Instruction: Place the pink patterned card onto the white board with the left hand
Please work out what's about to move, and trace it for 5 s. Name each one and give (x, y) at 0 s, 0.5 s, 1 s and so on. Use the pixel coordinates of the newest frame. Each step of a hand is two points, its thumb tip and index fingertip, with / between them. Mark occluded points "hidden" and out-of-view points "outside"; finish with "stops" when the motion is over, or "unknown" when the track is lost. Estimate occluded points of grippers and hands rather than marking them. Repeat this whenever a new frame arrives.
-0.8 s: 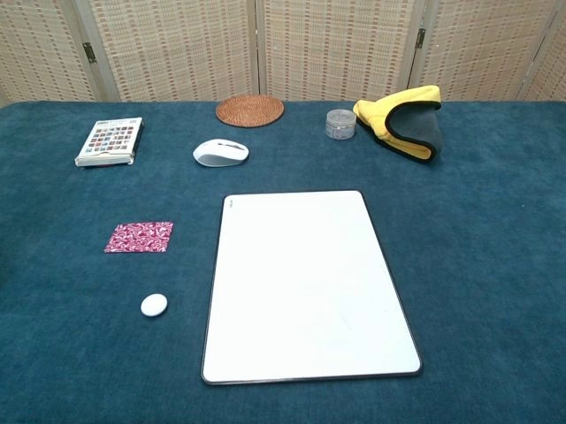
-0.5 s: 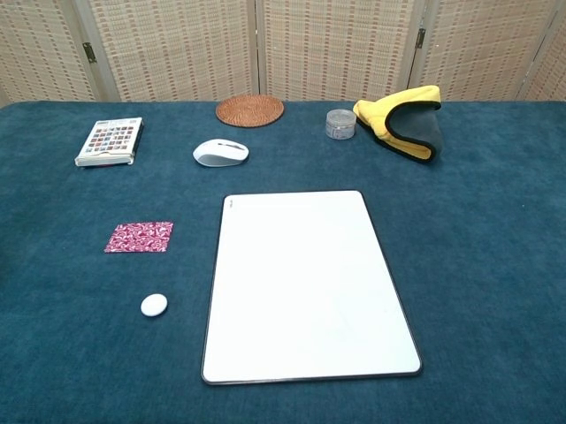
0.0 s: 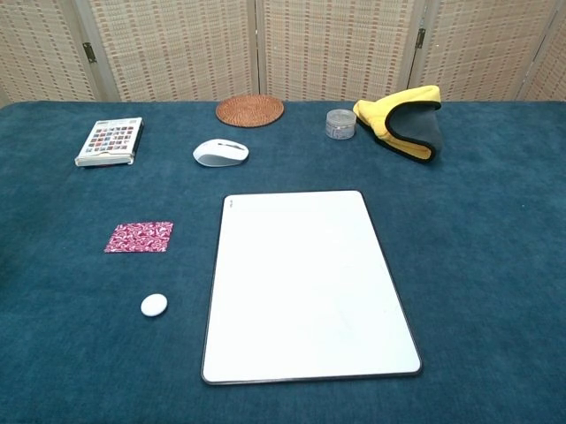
pink patterned card: (140, 237) (140, 237) (140, 237) (140, 237) (140, 237) (139, 239) (146, 235) (194, 233) (256, 238) (270, 248) (270, 248)
silver and black robot hand: outside (33, 203)/(69, 143) (77, 231)/(109, 183) (114, 251)/(142, 207) (131, 257)/(155, 216) (134, 257)/(154, 222) (140, 253)/(159, 219) (187, 251)/(209, 217) (245, 253)/(273, 216) (243, 251)/(279, 208) (191, 282)/(227, 245)

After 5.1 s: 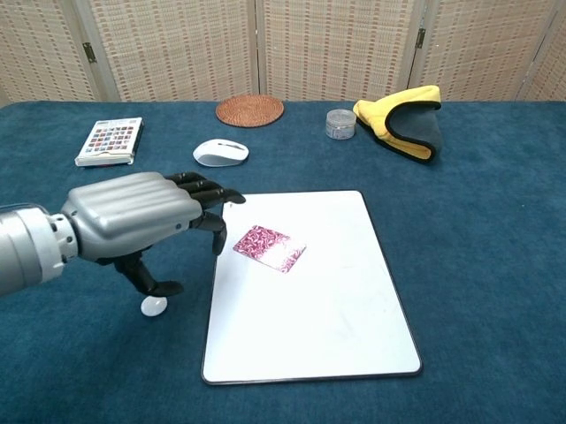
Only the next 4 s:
white round magnet: (154, 305) (154, 305) (154, 305) (154, 305) (167, 293) (198, 264) (237, 244) (264, 237) (272, 242)
silver and black robot hand: (180, 288)/(217, 253) (157, 314)/(189, 285) (149, 318)/(175, 292) (145, 316)/(168, 293) (158, 304)/(178, 284) (190, 274)/(208, 254) (229, 255)/(246, 234) (257, 248)/(272, 228) (266, 241)/(293, 200)

